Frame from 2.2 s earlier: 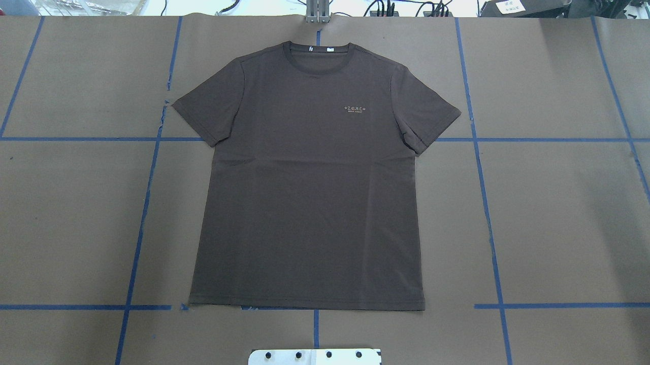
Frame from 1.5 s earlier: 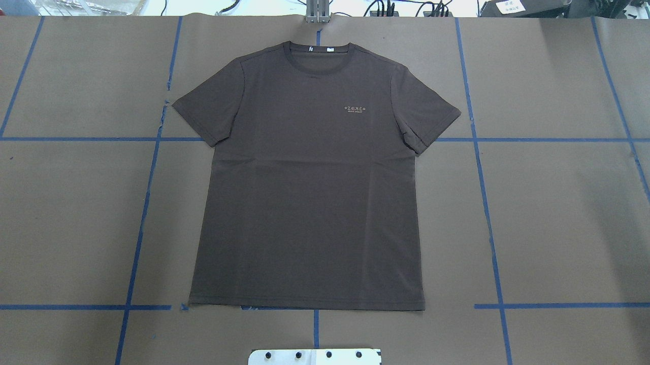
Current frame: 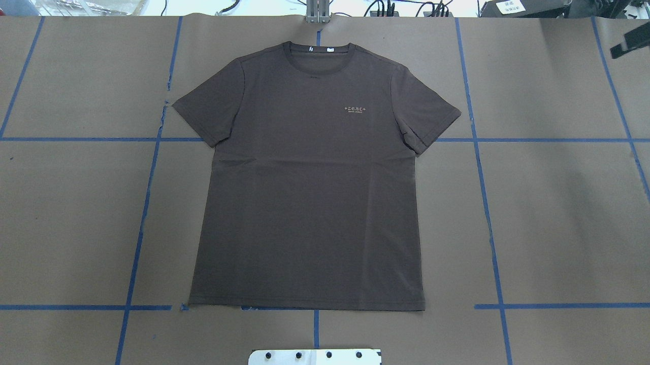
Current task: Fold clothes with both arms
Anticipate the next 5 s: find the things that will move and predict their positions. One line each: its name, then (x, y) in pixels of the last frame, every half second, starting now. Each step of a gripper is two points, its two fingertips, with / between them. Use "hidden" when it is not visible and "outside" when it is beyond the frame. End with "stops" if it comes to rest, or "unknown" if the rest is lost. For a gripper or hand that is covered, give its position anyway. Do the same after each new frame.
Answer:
robot's right gripper: (612, 54)/(648, 50) (488, 58)/(519, 63) (451, 82)/(470, 86) (442, 101)/(460, 104) (445, 106)/(462, 108) (445, 108)/(462, 110) (453, 110)/(453, 111) (436, 96)/(437, 96) (397, 88)/(398, 88) (382, 91)/(382, 92) (369, 87)/(384, 90)

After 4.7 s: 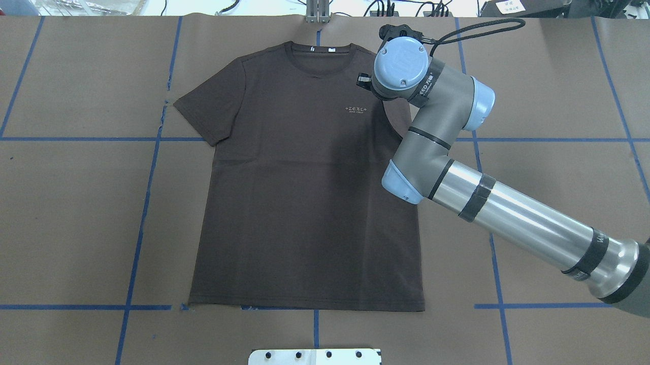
robot's left gripper: outside outside (24, 55)/(55, 74) (134, 76)/(163, 80) (170, 89)/(187, 90) (172, 93)/(188, 93) (176, 99)/(190, 99) (177, 102)/(191, 102) (185, 102)/(187, 102) (204, 93)/(205, 93) (249, 94)/(250, 94)
robot's right gripper: (378, 91)/(380, 92) (369, 79)/(393, 84) (423, 48)/(461, 50) (521, 49)/(558, 44) (568, 63)/(606, 57) (572, 65)/(610, 59) stops

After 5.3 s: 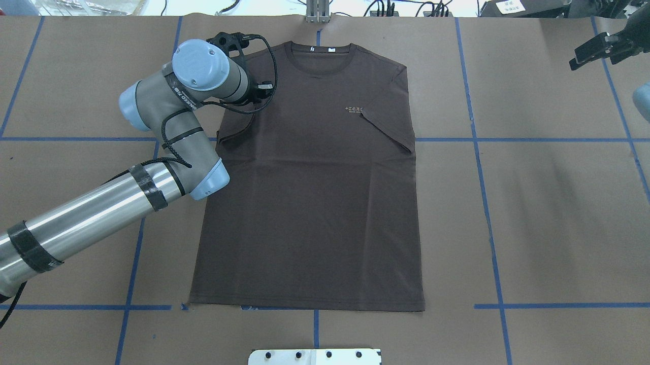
robot's left gripper: (258, 99)/(259, 99) (243, 101)/(267, 102) (220, 110)/(254, 115) (192, 137)/(227, 142) (164, 211)/(198, 213) (183, 273)/(206, 270) (185, 283)/(205, 280) (187, 286)/(207, 284) (191, 290)/(210, 287) (198, 294)/(206, 293) (204, 294)/(204, 293)
robot's right gripper: (573, 66)/(610, 60) (560, 64)/(598, 60) (485, 98)/(524, 104) (432, 187)/(472, 198) (417, 262)/(457, 275) (423, 274)/(464, 287) stops

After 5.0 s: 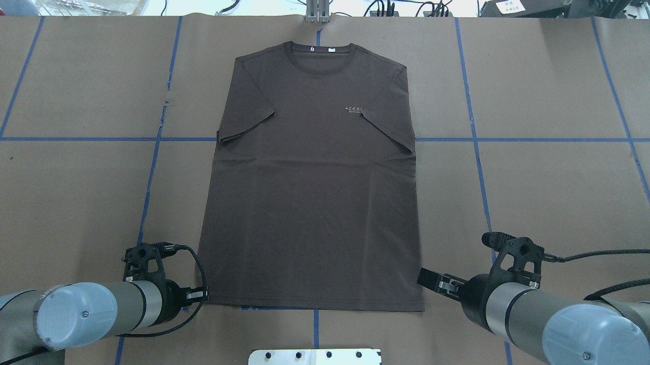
dark brown T-shirt: (312, 181) (313, 181) (314, 181) (315, 181) (315, 181) (315, 181) (315, 184) (317, 207) (316, 220) (311, 176) (311, 166)
robot's left gripper: (203, 294)/(204, 293) (209, 293)/(210, 293) (211, 292)/(212, 292) (212, 293)/(213, 293) (211, 293)/(212, 292) (211, 292)/(212, 292) (211, 292)/(212, 292) (198, 317)/(198, 316) (202, 288)/(203, 288) (198, 180)/(199, 180) (206, 133)/(207, 133)
robot's right gripper: (423, 275)/(463, 290) (412, 281)/(441, 294) (406, 286)/(432, 298) (409, 290)/(435, 302) (410, 296)/(433, 306) (418, 300)/(424, 303) (420, 299)/(421, 300) (446, 309)/(447, 310) (448, 291)/(449, 291) (424, 194)/(425, 195) (414, 134)/(415, 134)

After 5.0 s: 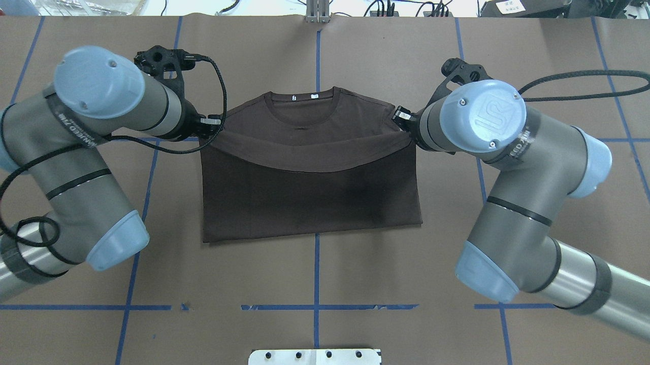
dark brown T-shirt: (311, 166) (310, 164) (310, 162) (310, 160) (310, 160) (310, 160) (310, 160) (310, 160) (308, 159) (297, 157) (274, 141)
robot's left gripper: (205, 134)/(206, 134) (212, 121)/(213, 121) (216, 119)/(216, 119) (203, 119)/(221, 122) (180, 164)/(216, 170) (192, 214)/(221, 216) (200, 222)/(217, 222) (202, 222)/(216, 222) (205, 219)/(206, 219) (179, 178)/(179, 178) (165, 100)/(165, 100)
robot's right gripper: (414, 135)/(415, 135) (409, 116)/(410, 116) (412, 118)/(412, 119) (406, 113)/(423, 119) (402, 106)/(438, 116) stops

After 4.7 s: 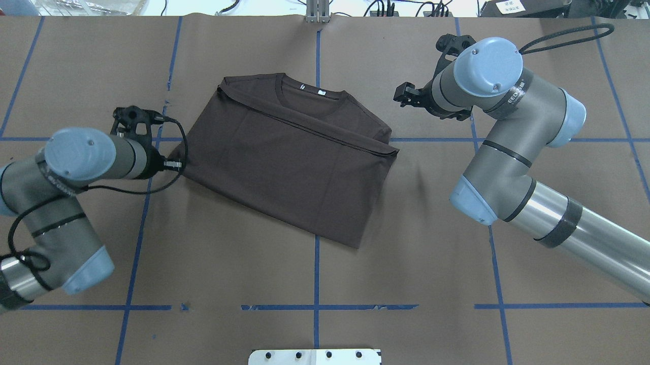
dark brown T-shirt: (289, 155) (264, 131) (254, 123) (251, 120) (251, 120) (251, 120) (251, 120) (251, 120) (251, 120) (256, 123) (259, 125)
robot's left gripper: (167, 146)/(168, 146) (167, 75)/(167, 75) (157, 51)/(166, 54) (145, 50)/(178, 63) stops
robot's right gripper: (404, 104)/(440, 115) (403, 104)/(440, 115) (390, 111)/(425, 123) (344, 112)/(372, 127) (323, 124)/(346, 135) (322, 140)/(340, 147) (323, 145)/(339, 152) (330, 148)/(331, 149) (332, 149)/(332, 149) (324, 148)/(347, 155) (325, 148)/(347, 155)

